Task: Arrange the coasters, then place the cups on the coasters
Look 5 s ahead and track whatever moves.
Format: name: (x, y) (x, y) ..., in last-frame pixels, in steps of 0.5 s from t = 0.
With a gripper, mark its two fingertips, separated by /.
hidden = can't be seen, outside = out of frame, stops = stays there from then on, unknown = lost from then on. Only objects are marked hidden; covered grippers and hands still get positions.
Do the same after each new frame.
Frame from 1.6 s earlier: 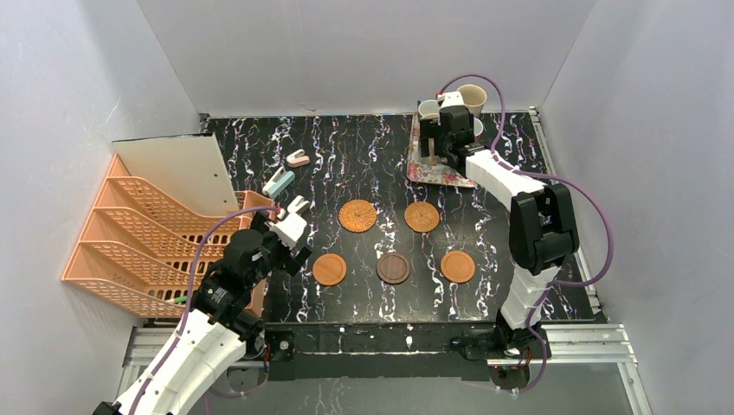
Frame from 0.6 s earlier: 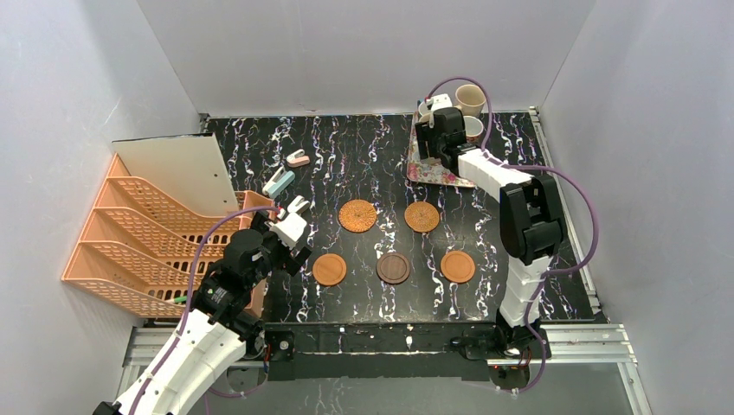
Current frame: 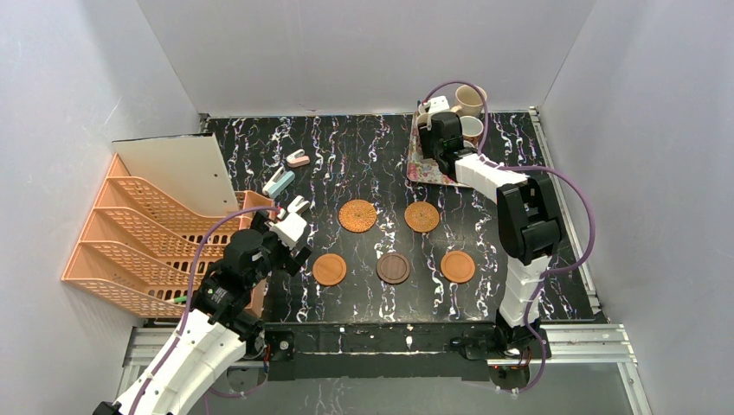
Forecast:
cream mug with red pattern: (429, 142) (428, 140) (429, 133) (415, 128) (374, 163) (356, 187) (356, 192) stops
robot's right gripper: (428, 145)/(443, 141) (433, 145)/(439, 144) (438, 149)/(445, 147) (428, 141)/(435, 138) (380, 171)/(385, 167) (368, 192)/(373, 188) (364, 196)/(369, 191) (367, 201)/(371, 196) stops

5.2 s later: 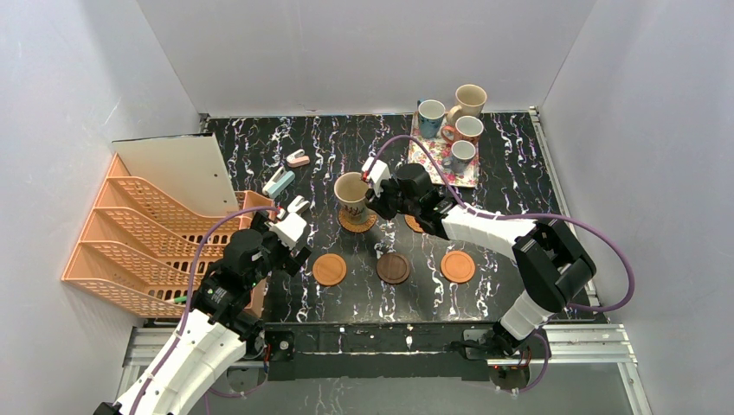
robot's right gripper: (367, 203)/(370, 198) (367, 204)/(371, 198) (367, 204)/(371, 199) (367, 205)/(370, 199) (367, 205)/(370, 199) (365, 202)/(369, 195) (364, 198)/(368, 190) (366, 185)/(371, 176) (403, 137)/(433, 123) (425, 91)/(457, 90) (453, 97)/(482, 99)

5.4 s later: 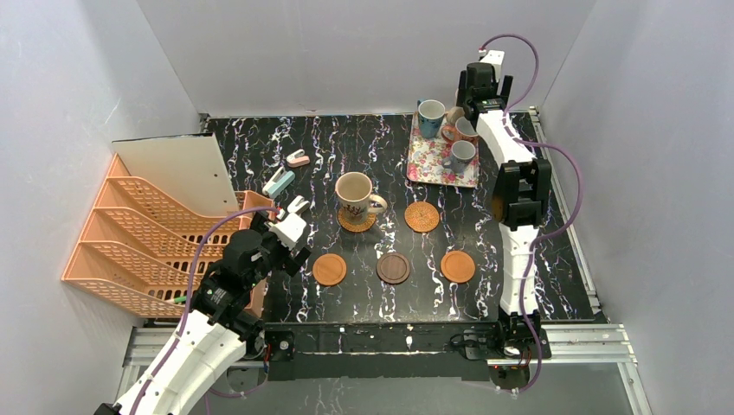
robot's right gripper: (471, 98)/(499, 102) (455, 99)/(483, 103) (452, 97)/(480, 100) (453, 103)/(480, 106) (457, 106)/(480, 107) (460, 105)/(479, 107) (460, 107)/(475, 107) (459, 111)/(468, 111) stops

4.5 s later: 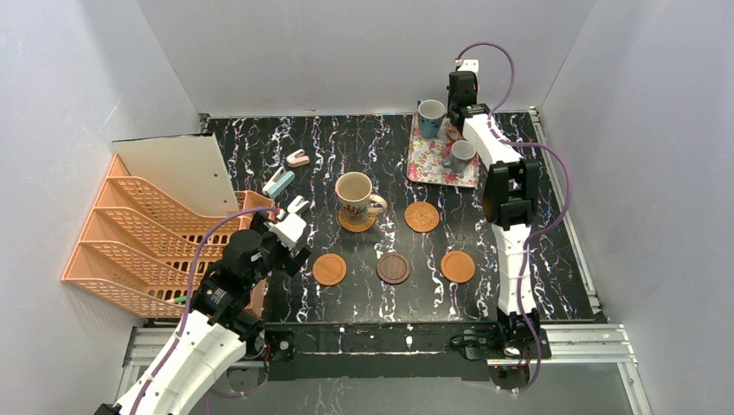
cream mug with blue pattern: (463, 104) (461, 105) (456, 106) (457, 102) (459, 93) (478, 87) (520, 95) (524, 139) (513, 174) (512, 185) (512, 188)
robot's right gripper: (459, 109)/(466, 109) (457, 110)/(463, 110) (454, 108)/(460, 108) (456, 104)/(462, 103) (461, 90)/(467, 90) (472, 73)/(479, 73) (523, 93)/(531, 94) (531, 140)/(538, 141) (518, 176)/(525, 177) (515, 188)/(522, 188) (512, 194)/(529, 194)

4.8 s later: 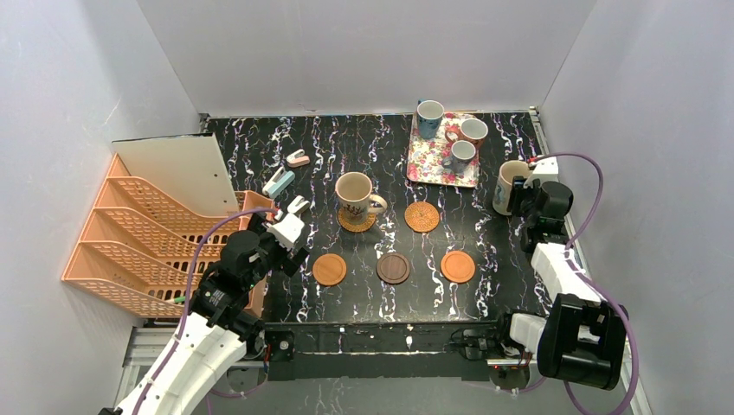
cream mug with blue pattern: (512, 188) (513, 188) (514, 188) (515, 186) (516, 183) (509, 175) (487, 162) (448, 182) (444, 193) (438, 202) (430, 204)
robot's right gripper: (512, 191)/(527, 192) (510, 194)/(533, 194) (514, 198)/(539, 196) (521, 192)/(533, 191) (524, 193)/(530, 192) (520, 185)/(526, 183) (498, 175)/(503, 172) (461, 192)/(465, 188) (457, 206)/(460, 202) (450, 209)/(453, 204) (443, 210)/(445, 205)

